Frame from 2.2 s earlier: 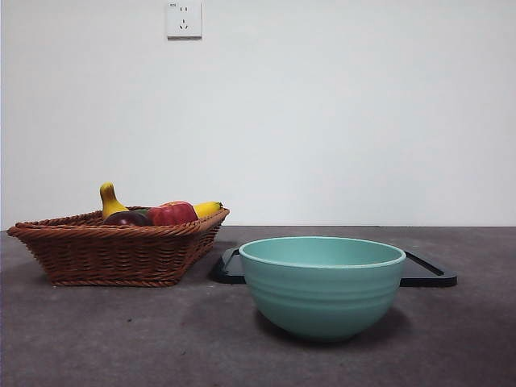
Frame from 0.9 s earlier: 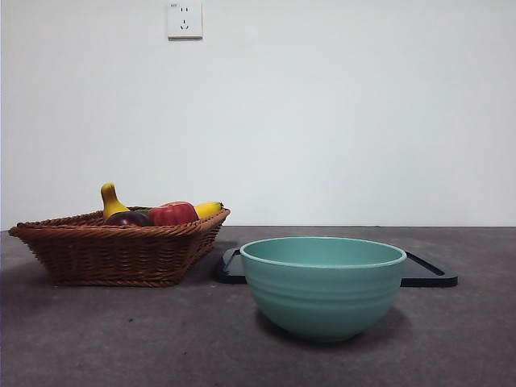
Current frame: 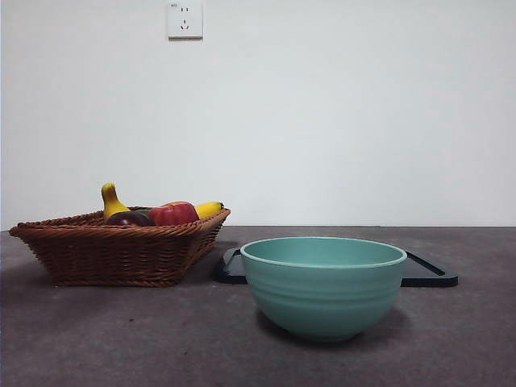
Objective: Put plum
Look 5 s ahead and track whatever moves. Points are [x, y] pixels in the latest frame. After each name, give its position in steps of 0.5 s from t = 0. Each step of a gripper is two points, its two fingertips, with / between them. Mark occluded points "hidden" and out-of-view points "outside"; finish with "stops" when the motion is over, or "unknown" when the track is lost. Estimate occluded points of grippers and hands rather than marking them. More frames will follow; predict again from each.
dark purple plum: [127, 231] [127, 231] [127, 231] [133, 204] [150, 133] [307, 153] [324, 266] [321, 274] stops
left gripper: outside outside [87, 183]/[143, 170] [109, 211]/[160, 208] [131, 135]/[177, 135] [284, 159]/[343, 157] [310, 269]/[365, 270] [300, 237]/[355, 240] [235, 109]/[285, 88] [95, 50]/[133, 10] [56, 107]/[91, 36]

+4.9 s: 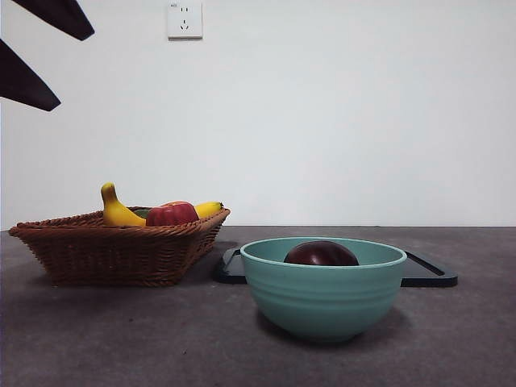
dark purple plum: [321, 274] [321, 274] [321, 274] [317, 246] [312, 204] [316, 220] [312, 236] stops
teal bowl: [322, 288] [322, 288] [322, 288] [319, 259] [313, 213] [317, 228] [314, 244] stops
left gripper: [56, 107]/[90, 36] [56, 107]/[91, 35] [56, 107]/[91, 35] [56, 107]/[91, 35] [56, 107]/[91, 35] [51, 111]/[86, 38] [47, 114]/[81, 41] [48, 113]/[82, 41] [48, 113]/[83, 40] [48, 113]/[83, 40] [81, 86]/[121, 13]
right gripper: outside [397, 137]/[445, 172] [368, 231]/[405, 243] [355, 237]/[367, 239] [350, 197]/[359, 200] [351, 215]/[360, 217] [347, 204]/[364, 207] [375, 109]/[398, 118] [409, 66]/[434, 79] [435, 84]/[459, 101] [441, 89]/[465, 106]

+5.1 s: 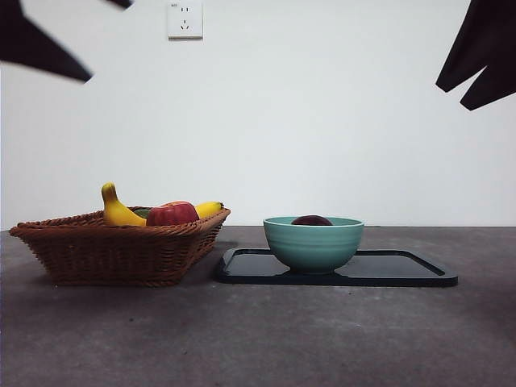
dark purple plum: [311, 236] [311, 236] [311, 236] [311, 236] [312, 219] [313, 192] [271, 73] hidden [96, 99] [112, 201] [120, 231]
left gripper: [89, 79]/[131, 6] [217, 80]/[265, 38] [284, 170]/[333, 153] [295, 225]/[341, 221] [294, 222]/[335, 220] [296, 198]/[334, 196] [254, 82]/[293, 76] outside [79, 105]/[126, 104] [96, 208]/[135, 206] [92, 206]/[139, 202]
right gripper: [441, 89]/[465, 106] [446, 93]/[471, 112] [476, 107]/[500, 125] [489, 102]/[512, 120] [490, 98]/[514, 116] [490, 98]/[514, 116] [498, 82]/[514, 101] [503, 66]/[514, 85] stops

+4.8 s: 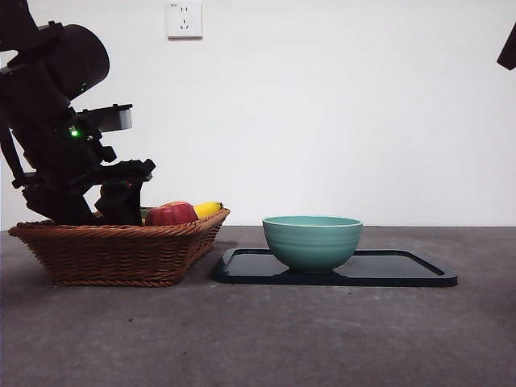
teal bowl: [313, 244] [313, 244] [313, 244] [313, 244] [313, 244] [313, 244] [312, 243] [323, 186] [348, 71] [336, 211] [329, 278]
left gripper: [98, 240]/[139, 238] [84, 164]/[139, 156] [59, 77]/[104, 21] [46, 69]/[85, 0] [46, 69]/[84, 0] [44, 70]/[83, 0] stops
right gripper: [502, 66]/[514, 85] [502, 66]/[514, 84] [488, 56]/[513, 77] [458, 54]/[488, 75] [395, 81]/[431, 100] [360, 172]/[392, 183] [346, 223]/[365, 228] [361, 175]/[370, 177] [393, 57]/[405, 61] [380, 191]/[392, 194] [374, 258]/[386, 260]

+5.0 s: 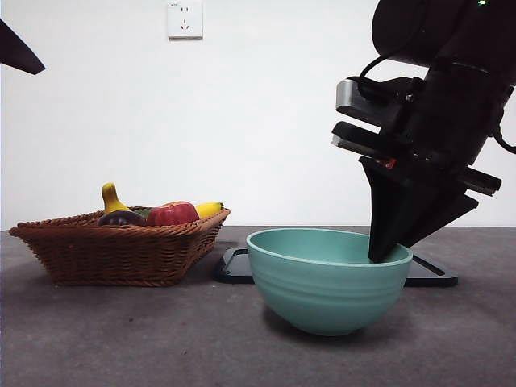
left gripper: [41, 71]/[81, 0] [41, 71]/[80, 0] [38, 73]/[77, 0] [38, 73]/[77, 0] [40, 68]/[74, 5] [52, 40]/[59, 33] [52, 40]/[59, 33] outside outside outside outside
right gripper: [373, 260]/[385, 263] [363, 233]/[396, 234] [373, 110]/[408, 122] outside outside outside outside outside outside outside outside

